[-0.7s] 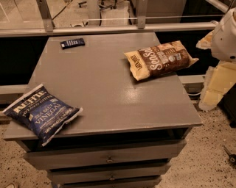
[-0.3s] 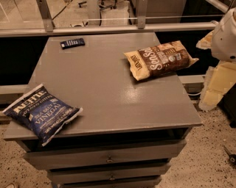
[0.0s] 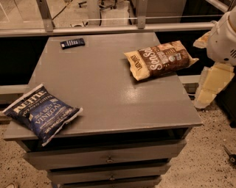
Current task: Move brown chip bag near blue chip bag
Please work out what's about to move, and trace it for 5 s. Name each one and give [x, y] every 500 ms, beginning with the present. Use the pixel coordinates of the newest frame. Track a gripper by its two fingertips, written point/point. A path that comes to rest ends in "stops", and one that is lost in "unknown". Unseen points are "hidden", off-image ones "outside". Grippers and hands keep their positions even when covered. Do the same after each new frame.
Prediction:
brown chip bag: [159, 60] [159, 60] [159, 60] [159, 60] [160, 59] [158, 58] [152, 58] [139, 58] [125, 57] [110, 60] [92, 69]
robot gripper: [198, 106]/[194, 45] [181, 98]/[185, 45] [167, 88]/[173, 41] [156, 79]/[162, 40] [153, 72]/[157, 46] [150, 64]/[152, 49] [145, 54]/[145, 45] [132, 55]/[132, 46] [119, 56]/[119, 46] [104, 60]/[103, 50] [87, 70]/[86, 59]

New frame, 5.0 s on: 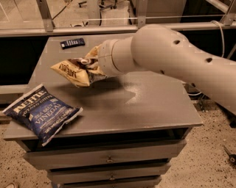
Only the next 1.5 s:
brown chip bag: [92, 69] [82, 76] [78, 79] [78, 79]
robot gripper: [87, 70]/[86, 59] [78, 78]/[77, 67] [78, 94]/[73, 62] [80, 106]/[73, 54]

